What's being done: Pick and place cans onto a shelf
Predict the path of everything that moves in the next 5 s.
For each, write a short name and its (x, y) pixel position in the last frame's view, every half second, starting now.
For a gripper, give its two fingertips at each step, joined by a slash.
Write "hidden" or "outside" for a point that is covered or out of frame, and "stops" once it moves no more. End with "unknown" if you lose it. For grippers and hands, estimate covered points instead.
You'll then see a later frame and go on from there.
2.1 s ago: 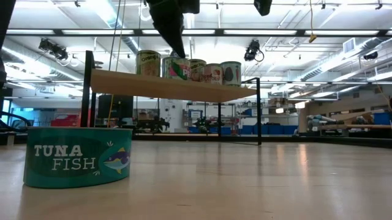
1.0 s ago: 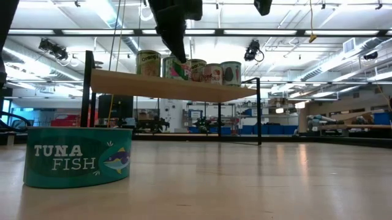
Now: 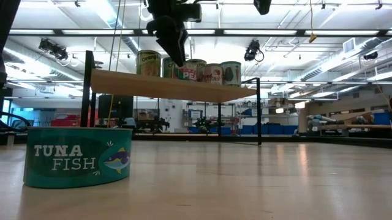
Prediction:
teal tuna fish can: (78, 157) (78, 157) (78, 157) (78, 157) (78, 157) (78, 157) (78, 157) (77, 157) (74, 157) (89, 150) (123, 106)
robot's left gripper: (185, 65)/(182, 66) (188, 59)/(186, 61) (191, 58)/(189, 59) (204, 2)/outside outside outside (77, 75)/(20, 47) (77, 129)/(34, 136) (66, 157)/(42, 168) (75, 155)/(74, 156) (116, 106)/(116, 107)

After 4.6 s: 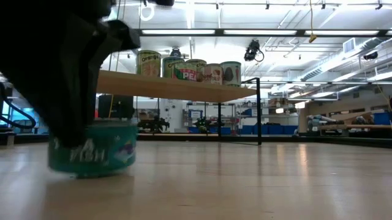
teal tuna fish can: (92, 149) (130, 96) (153, 56) (166, 30) (161, 34) (160, 46) (159, 60) (159, 70) (159, 72) stops
robot's left gripper: (77, 147)/(76, 148) (124, 100)/(123, 100) (148, 53)/(148, 52) (164, 21)/(164, 20) (158, 23)/(158, 23) (162, 49)/(162, 49) (161, 63)/(161, 63) (160, 68)/(160, 67) (162, 68)/(161, 67) (162, 61)/(159, 60) (164, 70)/(161, 71)

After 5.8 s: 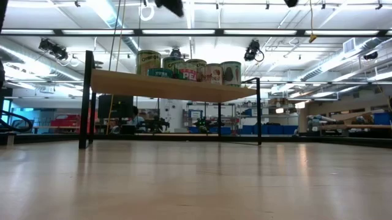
robot's left gripper: (183, 18)/(183, 12) outside outside outside outside (101, 7)/(101, 7) (101, 28)/(101, 28) (106, 48)/(106, 48) (107, 60)/(107, 60) (107, 59)/(106, 59) (106, 33)/(105, 33)
robot's right gripper: outside outside outside/(307, 4) outside/(312, 15) outside/(310, 19) (312, 8)/(310, 28) (311, 15)/(310, 34) (309, 24)/(310, 43) (297, 55)/(297, 74) (296, 61)/(297, 72) (295, 74)/(297, 78)

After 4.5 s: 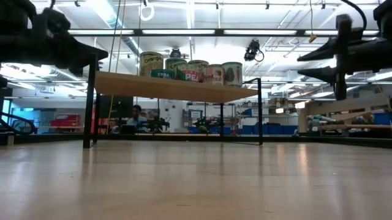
robot's left gripper: (107, 59)/(106, 59) (106, 33)/(105, 33) stops
robot's right gripper: (296, 61)/(297, 72) (295, 74)/(297, 78) stops

